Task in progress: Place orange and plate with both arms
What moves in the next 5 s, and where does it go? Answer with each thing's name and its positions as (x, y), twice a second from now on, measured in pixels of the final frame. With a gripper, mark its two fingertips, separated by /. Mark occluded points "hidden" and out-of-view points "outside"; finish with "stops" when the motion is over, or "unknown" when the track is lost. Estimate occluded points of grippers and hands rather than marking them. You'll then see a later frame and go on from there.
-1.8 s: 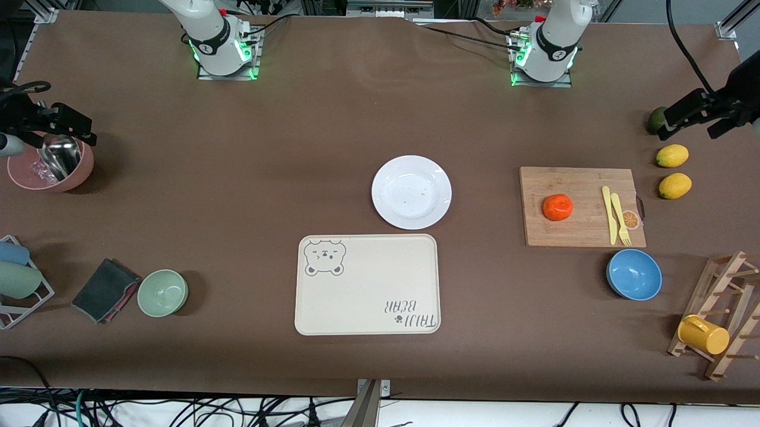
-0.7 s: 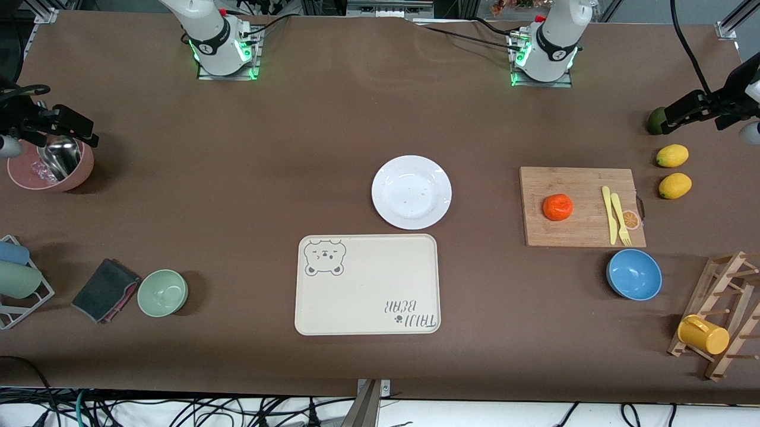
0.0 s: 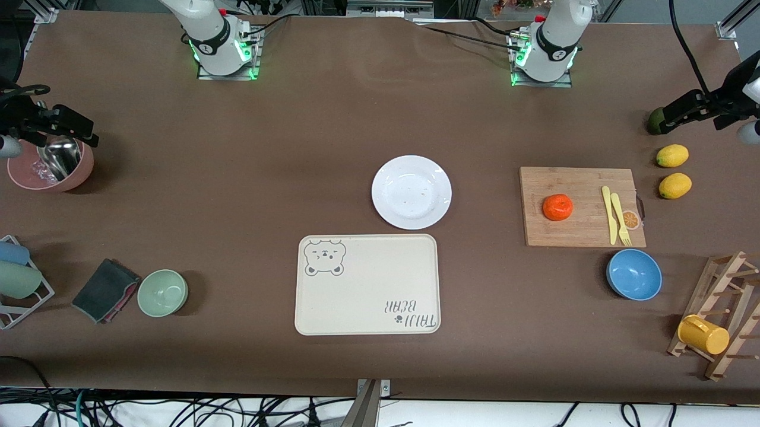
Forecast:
robot's left gripper: (664, 128)/(714, 124) (664, 128)/(714, 124) (664, 128)/(714, 124) (663, 128)/(713, 124) (660, 128)/(710, 124) (660, 127)/(710, 124) (660, 127)/(710, 124) (659, 128)/(709, 124) (618, 166)/(660, 164) (576, 201)/(611, 199) (557, 213)/(588, 209)

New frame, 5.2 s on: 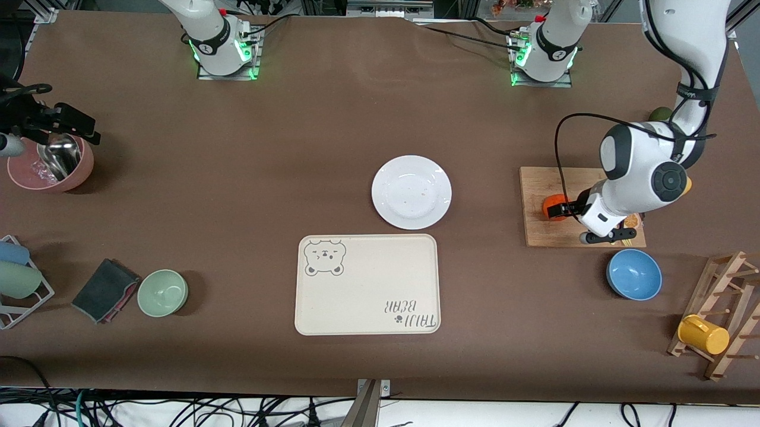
orange: (557, 208) (557, 208) (548, 208) (481, 188) (444, 184) (419, 185) stops
robot's left gripper: (551, 214)/(580, 210) (546, 210)/(572, 207) (539, 211)/(561, 209) (468, 191)/(490, 190) (415, 177)/(436, 175) (403, 184)/(425, 182) (404, 192)/(432, 188) (466, 197)/(495, 188) (555, 180)/(591, 174) (639, 160)/(680, 156) (637, 159)/(683, 157)
robot's right gripper: (49, 140)/(96, 140) (49, 140)/(97, 140) (49, 140)/(97, 140) (49, 140)/(97, 140) (49, 140)/(97, 140) (50, 140)/(97, 140) (67, 149)/(113, 148) (146, 155)/(189, 145) (241, 172)/(275, 168) (318, 191)/(342, 192) (347, 197)/(364, 192)

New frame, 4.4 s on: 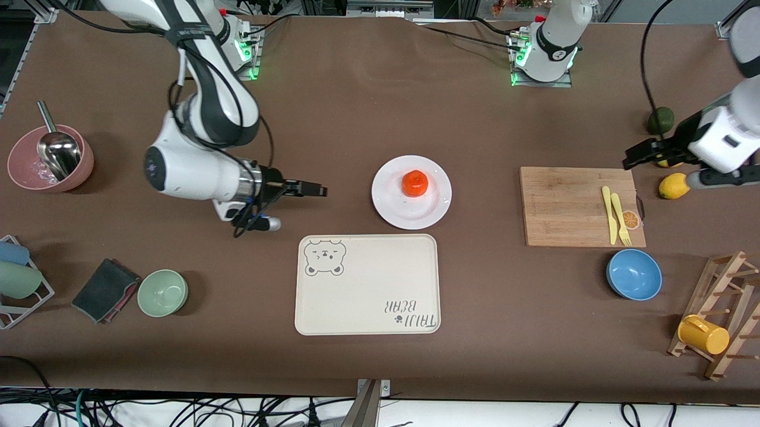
orange: (414, 184) (414, 184) (414, 184) (415, 188) (416, 192) (409, 218) (397, 252) (386, 273) (384, 278) stops
white plate: (411, 192) (411, 192) (411, 192) (411, 195) (412, 199) (404, 224) (390, 258) (379, 278) (376, 284) stops
robot's left gripper: (624, 165)/(664, 162) (639, 158)/(685, 156) (635, 163)/(681, 159) (640, 165)/(686, 160) (646, 165)/(693, 160) (648, 165)/(695, 160) (654, 165)/(701, 160) (653, 163)/(702, 159) (647, 160)/(696, 156) (651, 153)/(701, 149) (649, 151)/(699, 147)
robot's right gripper: (297, 191)/(324, 193) (344, 193)/(362, 189) (363, 192)/(379, 188) (377, 194)/(388, 191) (385, 196)/(386, 196) (384, 216)/(385, 215) (350, 264)/(351, 264) (348, 276)/(349, 276) (333, 280)/(344, 278) (300, 273)/(325, 264) (227, 254)/(255, 237)

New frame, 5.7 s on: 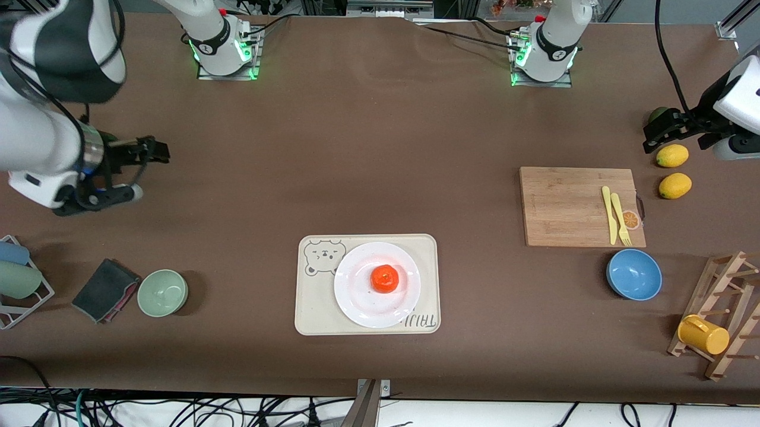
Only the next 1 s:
robot's right gripper: (119, 167)/(163, 158) (72, 164)/(119, 157) (62, 139)/(111, 136)

